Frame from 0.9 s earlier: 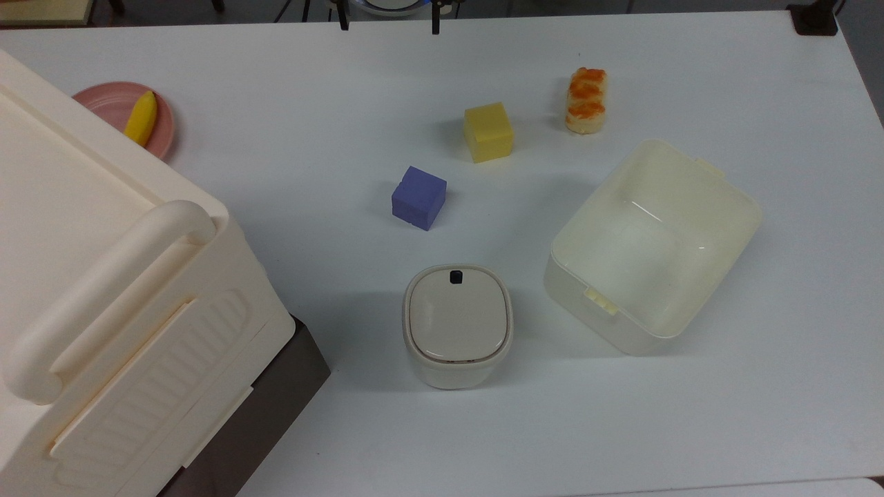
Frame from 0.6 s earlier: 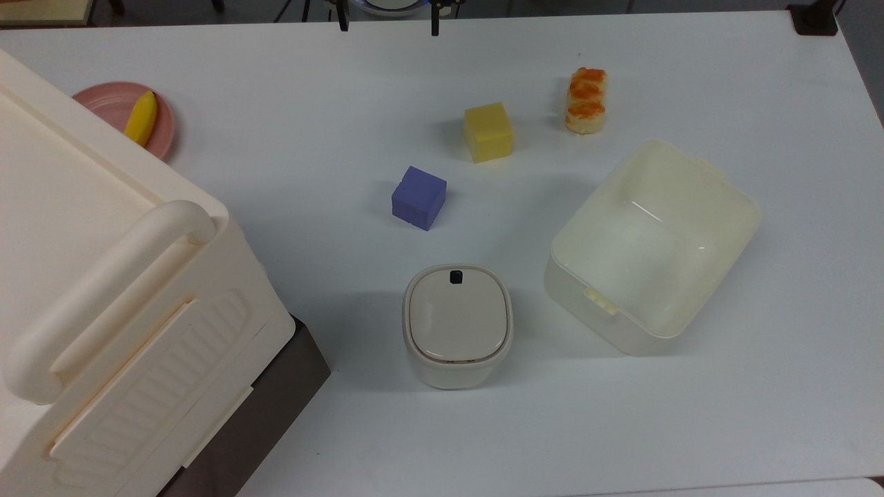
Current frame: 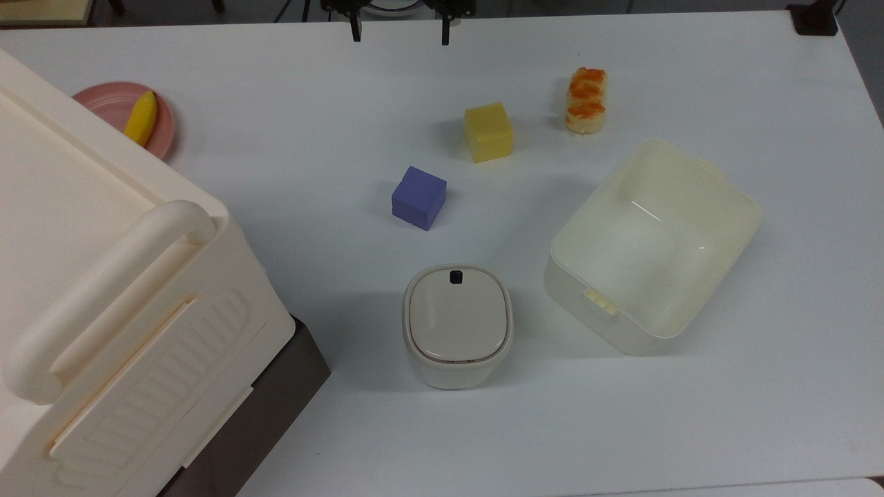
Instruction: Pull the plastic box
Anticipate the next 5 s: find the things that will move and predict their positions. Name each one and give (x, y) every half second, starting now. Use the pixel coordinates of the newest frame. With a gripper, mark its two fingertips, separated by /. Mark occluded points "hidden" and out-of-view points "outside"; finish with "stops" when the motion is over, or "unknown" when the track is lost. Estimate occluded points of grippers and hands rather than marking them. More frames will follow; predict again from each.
translucent plastic box: (652, 246) (652, 246) (652, 246) (652, 246) (652, 246) (652, 246) (652, 246) (652, 246) (656, 242) (646, 238) (616, 228)
black robot gripper: (356, 41)/(445, 44) (356, 51)/(442, 57) (359, 58)/(438, 52) (380, 57)/(462, 55) (401, 50)/(478, 76) (489, 95)/(555, 122) (546, 150)/(604, 178) (561, 197)/(601, 217) (576, 212)/(588, 220) (567, 211)/(573, 217) (540, 201)/(546, 207)

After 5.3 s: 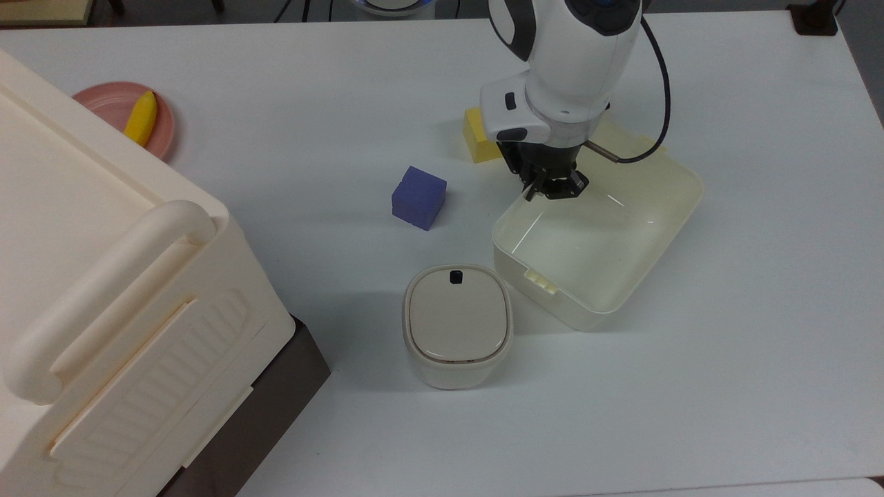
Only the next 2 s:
translucent plastic box: (597, 222) (591, 213) (585, 208) stops
black robot gripper: (524, 195)/(529, 200) (517, 183)/(523, 190) (506, 171)/(524, 186) (491, 154)/(537, 185) (469, 119)/(531, 153)

